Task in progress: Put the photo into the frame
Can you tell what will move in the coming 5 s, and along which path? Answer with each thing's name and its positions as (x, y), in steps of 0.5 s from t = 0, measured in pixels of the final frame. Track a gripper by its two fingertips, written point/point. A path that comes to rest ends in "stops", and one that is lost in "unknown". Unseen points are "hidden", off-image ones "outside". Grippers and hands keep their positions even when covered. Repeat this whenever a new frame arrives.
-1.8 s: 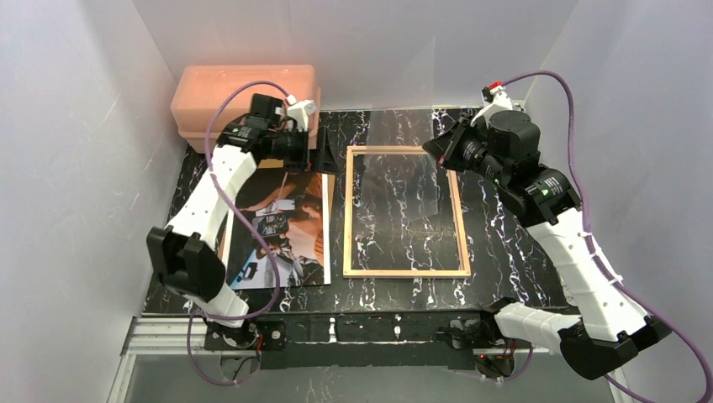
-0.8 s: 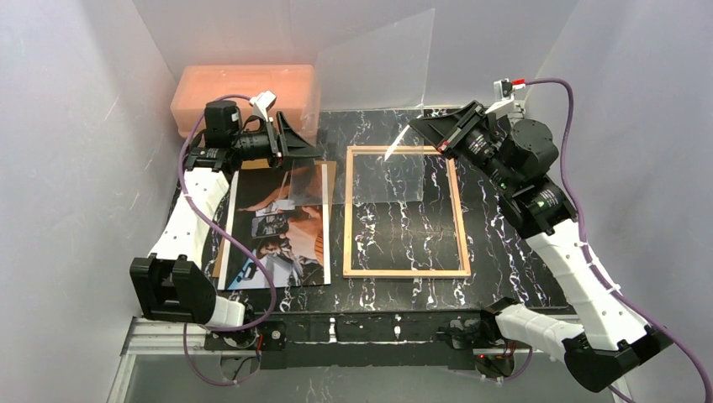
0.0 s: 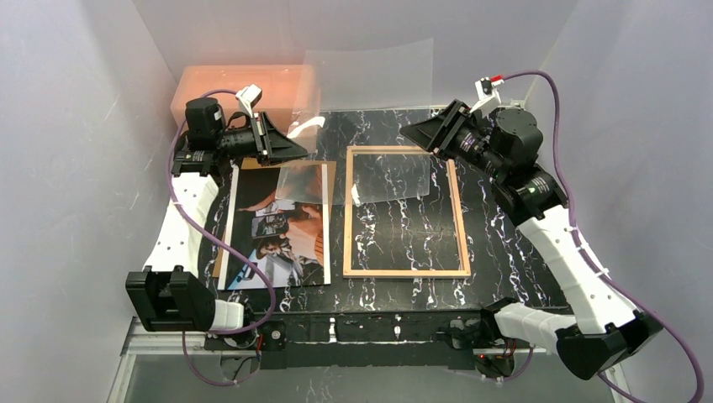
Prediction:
clear plastic sheet: (359, 129) (363, 118) (382, 167) (388, 189) (388, 190) (390, 193) (392, 195) (395, 198) (398, 200) stops
robot's left gripper: (307, 152)/(307, 151) (304, 159)/(308, 151) (290, 175)/(307, 166) (288, 191)/(307, 184) (287, 196)/(306, 190) stops
robot's right gripper: (401, 128)/(410, 133) (418, 125)/(418, 125) (419, 150)/(419, 150) (419, 178)/(419, 178) (416, 179)/(416, 179) (422, 185)/(422, 185) (428, 185)/(428, 185) (432, 192)/(432, 192) (437, 196)/(437, 196) (441, 199)/(441, 199) (443, 202)/(443, 202)

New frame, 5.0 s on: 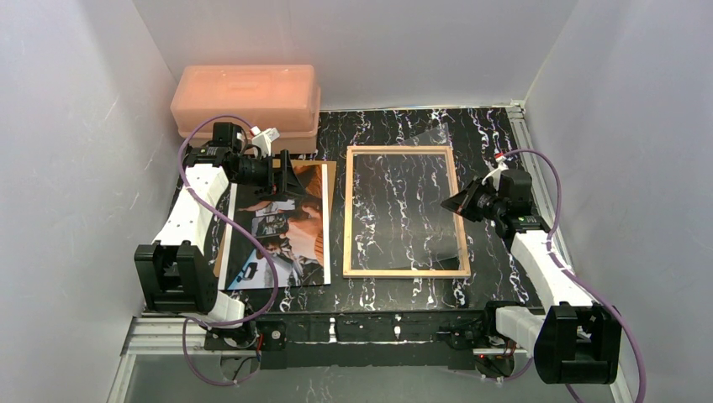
robot's left gripper: (289, 199)/(306, 193) (289, 199)/(306, 193) (290, 200)/(307, 194) (290, 200)/(307, 194) (304, 204)/(320, 200) (331, 216)/(341, 213) (337, 225)/(343, 223) stops
robot's right gripper: (443, 202)/(443, 202) (440, 198)/(440, 198) (434, 196)/(434, 196) (434, 197)/(434, 197) (434, 197)/(434, 197) (434, 198)/(434, 198) (433, 198)/(433, 198) (431, 196)/(431, 196) (428, 195)/(428, 195) (429, 195)/(429, 195) (424, 191)/(424, 191)

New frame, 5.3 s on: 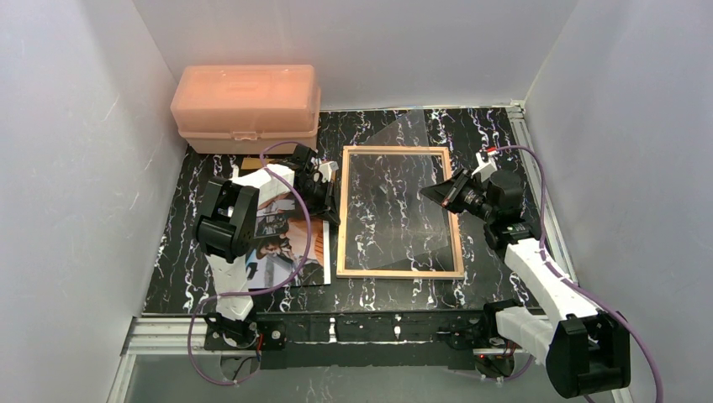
robot's right gripper: (422, 190)/(422, 190) (421, 187)/(421, 187) (419, 185)/(419, 185) (415, 185)/(415, 185) (415, 184)/(415, 184) (415, 185)/(415, 185) (417, 188)/(418, 188) (416, 203)/(424, 205) (412, 206)/(433, 209) (412, 210)/(440, 212) (417, 216)/(447, 217)

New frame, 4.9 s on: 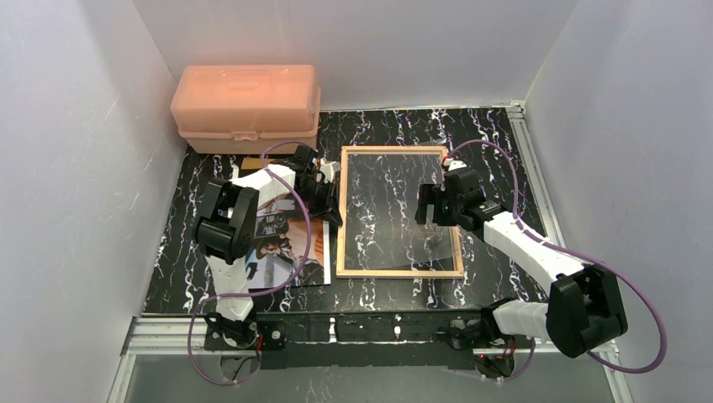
robot's right gripper: (416, 216)/(446, 217) (419, 217)/(448, 217) (419, 222)/(449, 221) (421, 224)/(451, 222) (423, 220)/(453, 218) (425, 216)/(451, 216) (436, 224)/(446, 225) (442, 230)/(450, 230) (443, 232)/(450, 232) (438, 220)/(446, 220) (442, 225)/(449, 226)

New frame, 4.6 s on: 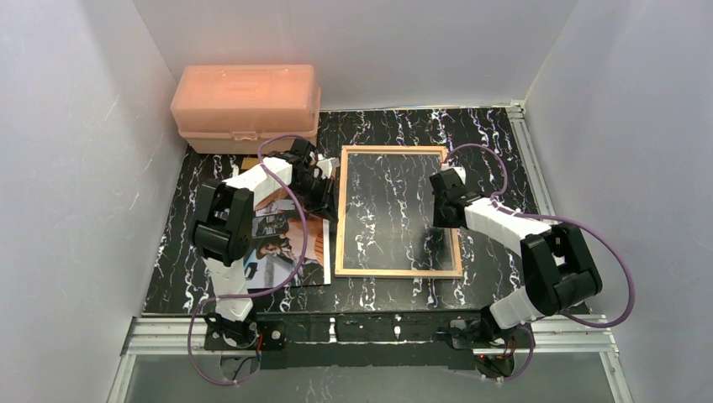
robot's left gripper: (338, 221)/(338, 221) (336, 217)/(336, 217) (330, 212)/(330, 212) (319, 210)/(319, 210) (242, 203)/(247, 202) (214, 223)/(220, 222) (213, 232)/(224, 230) (217, 240)/(221, 240) (222, 245)/(223, 245) (227, 246)/(227, 246) (228, 246)/(228, 246)
robot's right gripper: (440, 222)/(447, 222) (442, 225)/(449, 225) (443, 229)/(451, 231) (445, 241)/(452, 243) (366, 210)/(380, 210) (315, 237)/(327, 234) (331, 231)/(342, 229) (318, 233)/(339, 232) (312, 239)/(332, 241) (312, 245)/(331, 248) (311, 246)/(330, 250)

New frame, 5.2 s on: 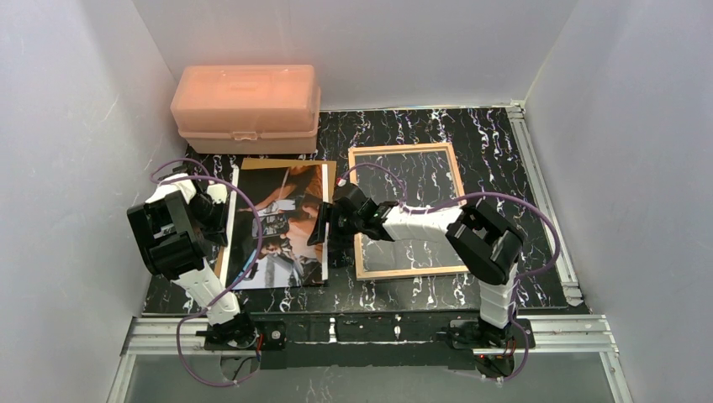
printed photo: (276, 225) (276, 224) (277, 223) (295, 230) (313, 241) (308, 248) stops
robot's left gripper: (229, 245)/(229, 245) (229, 245)/(229, 245) (230, 246)/(230, 246) (226, 230)/(232, 229) (230, 227)/(235, 226) (234, 233)/(239, 232) (232, 239)/(235, 239) stops
robot's right gripper: (308, 242)/(327, 247) (304, 237)/(320, 242) (312, 245)/(318, 247) (320, 217)/(322, 217) (401, 152)/(404, 152) (390, 223)/(420, 218) (384, 248)/(407, 254) (376, 246)/(392, 254) (376, 249)/(391, 257) (376, 250)/(389, 257) (373, 245)/(383, 252)

